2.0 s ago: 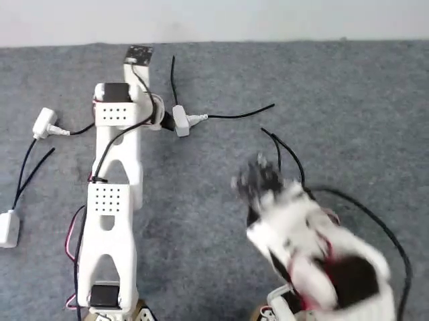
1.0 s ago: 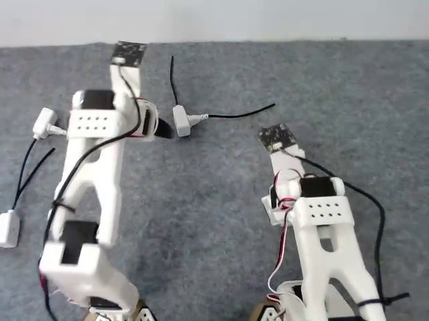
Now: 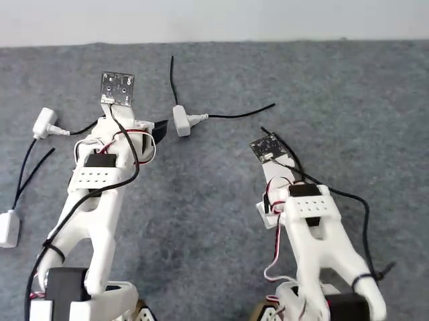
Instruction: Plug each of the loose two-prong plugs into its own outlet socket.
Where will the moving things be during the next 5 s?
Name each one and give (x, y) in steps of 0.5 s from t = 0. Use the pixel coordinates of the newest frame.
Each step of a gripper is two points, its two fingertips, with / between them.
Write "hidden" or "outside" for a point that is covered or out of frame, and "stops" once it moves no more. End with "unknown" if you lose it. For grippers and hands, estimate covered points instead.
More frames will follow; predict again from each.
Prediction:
white two-prong plug with black cord: (296, 171) (296, 171) (296, 171) (296, 171) (296, 171) (296, 171) (296, 171) (296, 171) (296, 171) (287, 135) (275, 90)
white outlet socket with black cord: (278, 177) (278, 175) (251, 172) (229, 172) (216, 175) (202, 177) (196, 179) stops
right gripper: (271, 206)/(292, 200) (270, 204)/(290, 199) (252, 200)/(274, 192) (249, 198)/(271, 189) (267, 199)/(288, 193) (285, 200)/(304, 197) (293, 201)/(310, 198) (295, 201)/(309, 198) (296, 201)/(307, 199) (292, 169)/(302, 166) (286, 129)/(296, 126)

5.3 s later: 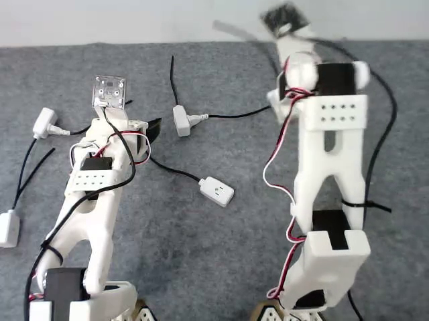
white two-prong plug with black cord: (268, 64) (214, 54) (159, 44) (127, 48) (107, 68) (81, 95) (62, 125) (52, 205) (47, 248) (50, 249) (53, 250)
left gripper: (112, 120)/(162, 118) (150, 122)/(193, 136) (188, 123)/(224, 153) (204, 131)/(226, 159) (193, 139)/(206, 155) (163, 139)/(178, 149) (150, 142)/(165, 149) (145, 142)/(160, 148) (121, 142)/(146, 150) (68, 149)/(112, 156) (34, 155)/(85, 154)
right gripper: (283, 106)/(292, 102) (248, 93)/(258, 87) (214, 80)/(223, 72) (190, 81)/(200, 72) (170, 96)/(179, 86) (142, 118)/(152, 107) (143, 147)/(154, 130) (158, 168)/(171, 147) (170, 164)/(184, 142) (178, 147)/(194, 125) (187, 142)/(203, 122)

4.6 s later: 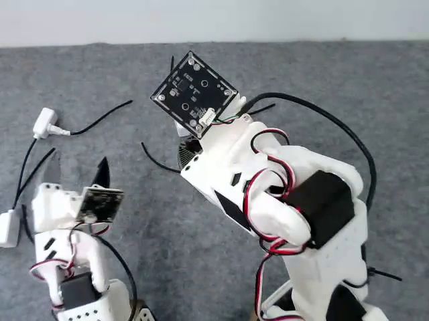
left gripper: (58, 150)/(105, 157) (28, 156)/(80, 153) (19, 189)/(64, 183) (13, 218)/(54, 209) (18, 245)/(57, 234) (57, 257)/(101, 250) (54, 254)/(97, 243) (49, 256)/(87, 235) (44, 257)/(76, 228) (52, 264)/(79, 239) (56, 265)/(70, 250)
right gripper: (180, 144)/(196, 122) (189, 142)/(204, 122) (137, 182)/(150, 169) (140, 179)/(152, 166) (151, 173)/(162, 160) (184, 155)/(195, 144) (182, 157)/(193, 145) (181, 157)/(191, 146) stops

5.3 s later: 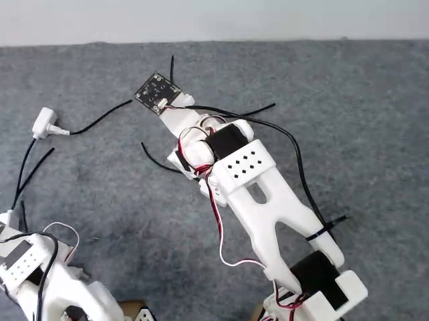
white two-prong plug with black cord: (50, 251) (41, 237) hidden hidden hidden hidden hidden (108, 31) (129, 35) (149, 40) (139, 17)
left gripper: (58, 266)/(64, 257) (44, 254)/(52, 246) (20, 195)/(25, 188) (0, 96)/(4, 92) (0, 0)/(12, 0) (29, 6)/(49, 9) (57, 12)/(86, 17) (85, 17)/(119, 25) (106, 20)/(139, 31) (127, 23)/(160, 37) (102, 10)/(135, 16)
right gripper: (179, 157)/(189, 146) (179, 157)/(189, 146) (174, 164)/(183, 154) (165, 174)/(174, 163) (157, 178)/(166, 167) (207, 150)/(217, 136) (258, 122)/(269, 105) (291, 96)/(303, 76) (253, 73)/(267, 56) (216, 51)/(232, 37) (204, 46)/(220, 35)

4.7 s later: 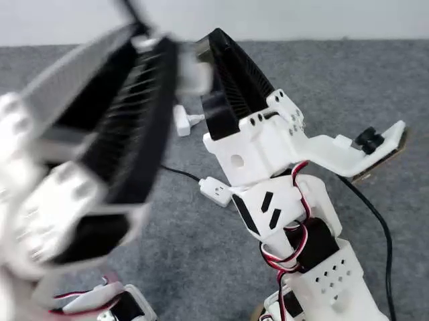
white two-prong plug with black cord: (158, 41) (127, 1) hidden (186, 90) (198, 146) (202, 155) hidden hidden (202, 154) stops
left gripper: (135, 24)/(168, 39) (80, 0)/(114, 0) (111, 0)/(126, 0) (168, 113)/(190, 118) (175, 159)/(214, 168) (103, 149)/(153, 153) (51, 165)/(103, 161) (21, 185)/(64, 167) (0, 199)/(37, 170) stops
right gripper: (201, 41)/(218, 29) (206, 49)/(222, 39) (229, 60)/(244, 49) (229, 60)/(244, 49) (229, 60)/(244, 49) (228, 60)/(243, 49) (145, 84)/(160, 76) (125, 128)/(136, 119) (132, 163)/(140, 154) (160, 165)/(168, 158) (175, 170)/(183, 171)

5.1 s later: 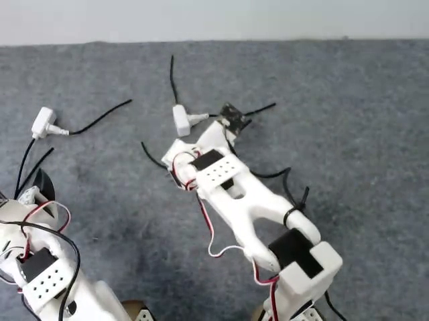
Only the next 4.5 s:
white two-prong plug with black cord: (202, 154) (202, 154) (202, 152) (202, 153) (203, 155) (203, 155) (200, 154) (196, 151) (190, 128) (176, 87)
left gripper: (0, 196)/(40, 168) (0, 196)/(40, 168) (0, 196)/(40, 168) (0, 196)/(41, 168) (0, 196)/(41, 168) (0, 196)/(42, 167) (0, 193)/(43, 166) (1, 190)/(47, 165) (7, 186)/(54, 165) (61, 163)/(112, 158)
right gripper: (178, 171)/(186, 174) (177, 168)/(187, 174) (174, 166)/(186, 174) (176, 166)/(189, 175) (176, 166)/(190, 176) (177, 167)/(189, 176) (177, 167)/(188, 174) (178, 167)/(186, 172) (182, 155)/(190, 156) (179, 115)/(190, 109)

